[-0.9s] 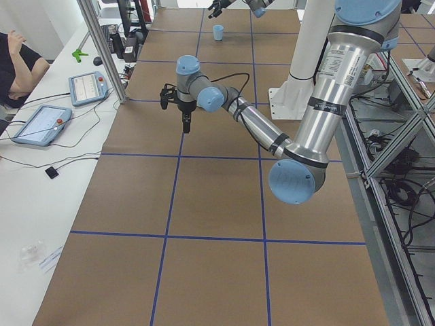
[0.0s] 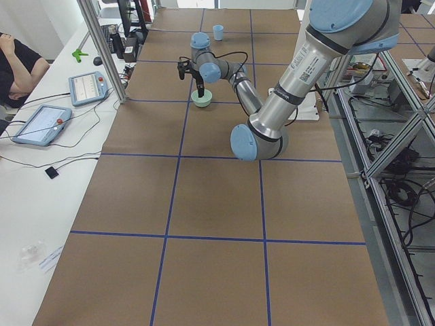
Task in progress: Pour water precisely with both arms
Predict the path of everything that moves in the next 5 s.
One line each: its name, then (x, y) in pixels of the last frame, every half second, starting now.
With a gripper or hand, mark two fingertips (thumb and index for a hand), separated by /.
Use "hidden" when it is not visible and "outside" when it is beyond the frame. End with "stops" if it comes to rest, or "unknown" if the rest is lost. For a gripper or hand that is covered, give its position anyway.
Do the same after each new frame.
pale green bowl: (201, 98) (201, 98) (200, 96) (199, 92) (197, 89) (193, 96) (191, 117) (197, 161) (200, 182) (201, 188) (201, 192)
robot's left gripper: (200, 97)/(198, 84) (201, 104)/(199, 91) (204, 109)/(202, 98) (204, 108)/(203, 104) (200, 99)/(200, 98) (192, 96)/(192, 96) (189, 131)/(189, 130) (196, 175)/(196, 174) (198, 192)/(198, 191) (199, 195)/(199, 195) (200, 201)/(200, 200)
robot's right gripper: outside (203, 0)/outside (204, 1)/outside (203, 1)/outside (204, 1)/outside (205, 2)/outside (206, 2)/outside (208, 4)/outside (211, 5)/outside (214, 6)/(212, 1) (215, 7)/(213, 1)

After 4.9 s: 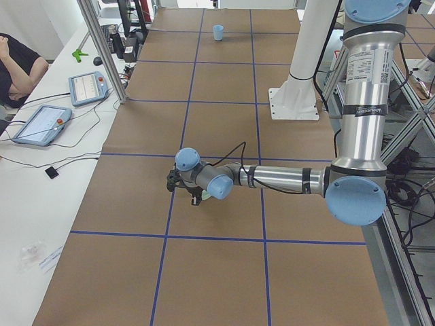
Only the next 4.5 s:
green-handled reacher stick: (84, 45) (84, 45) (84, 45) (84, 45) (84, 45) (84, 45) (84, 45) (84, 45) (81, 41) (77, 33)
hand on the right: (1, 39)/(4, 38) (1, 39)/(4, 38) (1, 39)/(4, 38) (1, 39)/(5, 38) (3, 39)/(8, 37) (14, 37)/(19, 34) (34, 42)/(41, 39) (62, 52)/(70, 49) (75, 53)/(81, 52) (69, 43)/(71, 47)
robot's left gripper: (200, 199)/(200, 199) (200, 205)/(201, 201) (196, 202)/(199, 185) (184, 198)/(190, 179) (166, 223)/(175, 200) (175, 243)/(182, 219) (189, 239)/(195, 215) (194, 237)/(200, 213) (190, 235)/(196, 210) (189, 233)/(193, 209)

